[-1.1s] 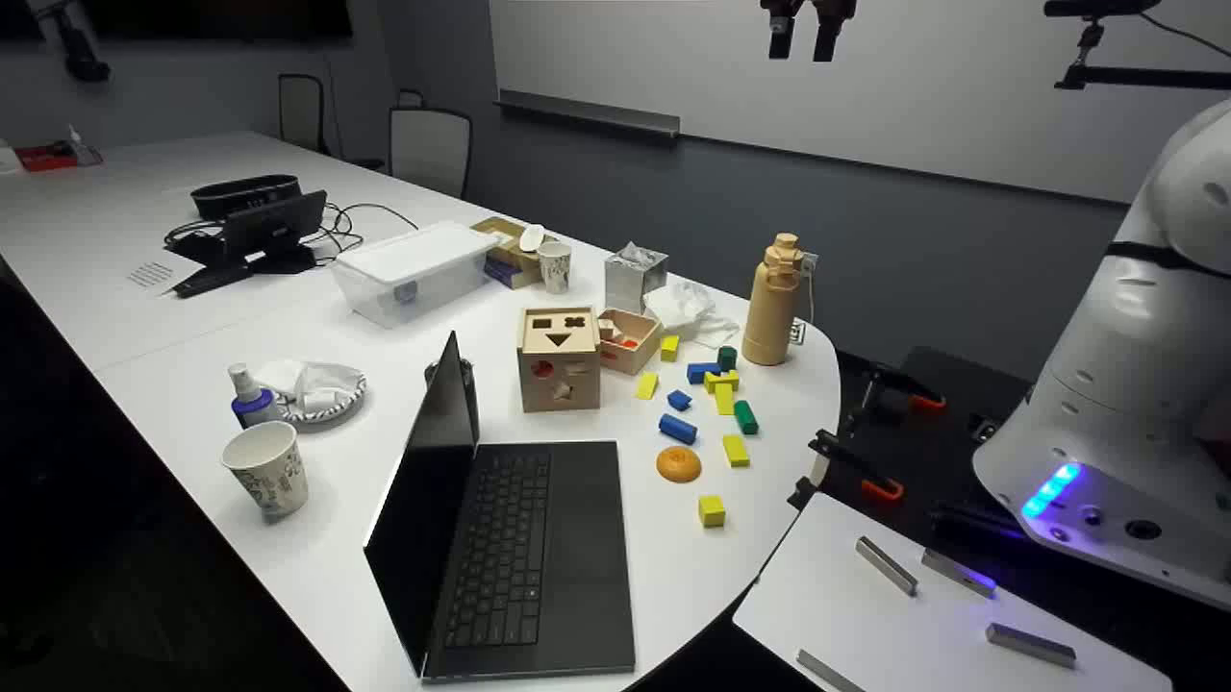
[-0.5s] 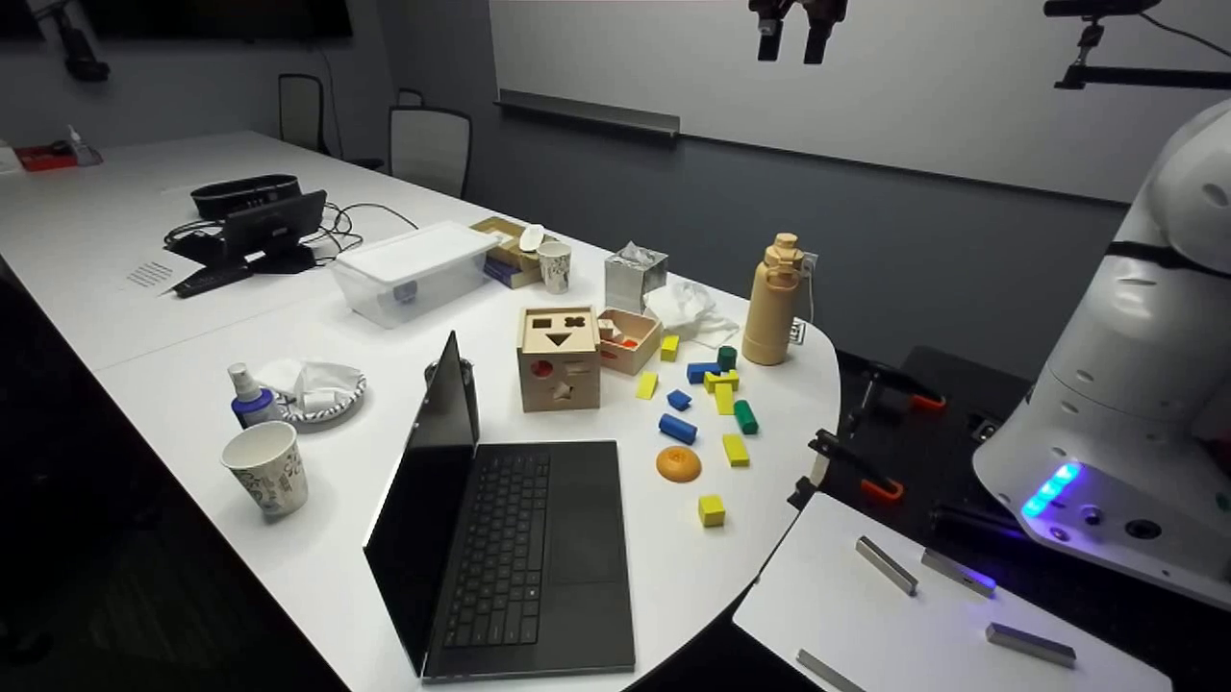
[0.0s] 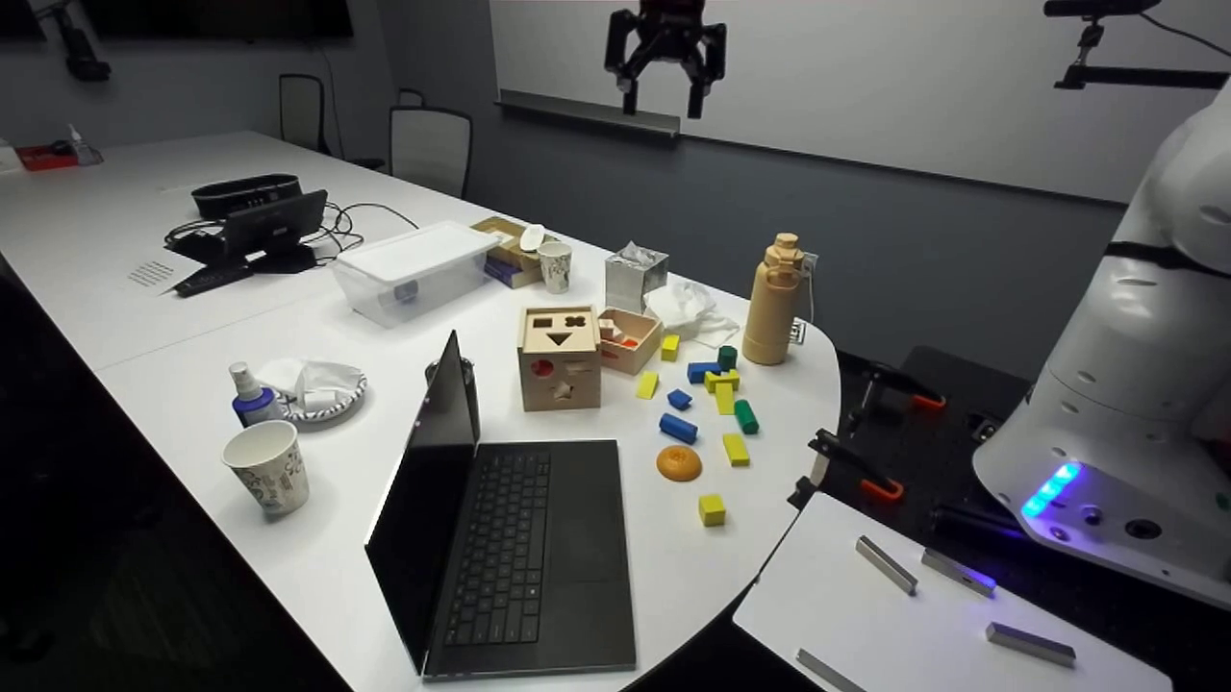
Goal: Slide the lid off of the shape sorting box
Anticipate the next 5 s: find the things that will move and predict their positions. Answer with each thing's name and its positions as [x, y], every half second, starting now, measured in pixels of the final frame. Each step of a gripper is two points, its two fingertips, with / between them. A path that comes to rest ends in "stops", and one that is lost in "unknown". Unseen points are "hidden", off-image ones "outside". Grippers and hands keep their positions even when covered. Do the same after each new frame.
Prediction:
gripper: [688, 119]/[629, 116] [617, 214]/[563, 213] [587, 268]/[536, 267] [586, 303]/[536, 304] [584, 319]/[536, 320] [588, 316]/[541, 317] [589, 315]/[543, 317] [592, 321]/[546, 325] [591, 322]/[545, 327] [589, 331]/[542, 339] [585, 339]/[537, 348]

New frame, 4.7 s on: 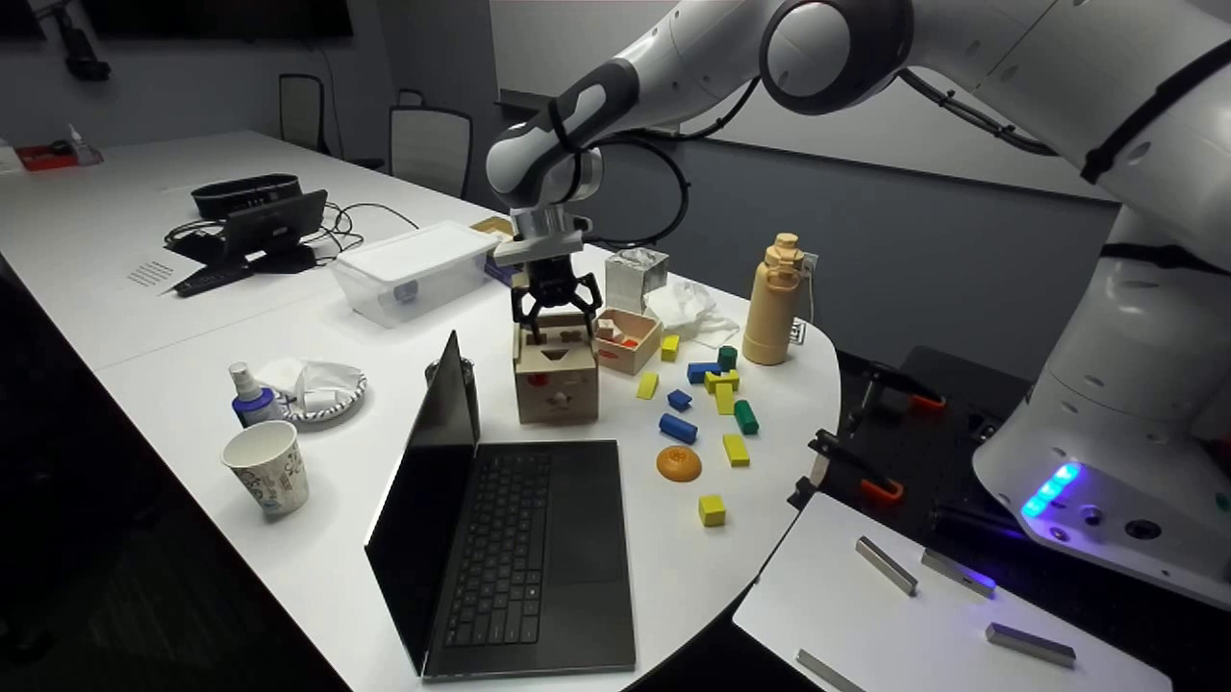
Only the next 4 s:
wooden lid with shape cutouts: [554, 348] [553, 354] [552, 358] [552, 358] [552, 360] [551, 368] [550, 375] [540, 376] [535, 375]
gripper: [588, 336]/[540, 344] [583, 343]/[534, 351] [580, 348]/[528, 357] [580, 343]/[528, 351] [584, 345]/[534, 355] [580, 346]/[530, 356] [579, 360]/[527, 371] [565, 351]/[513, 357] [535, 309]/[483, 307]

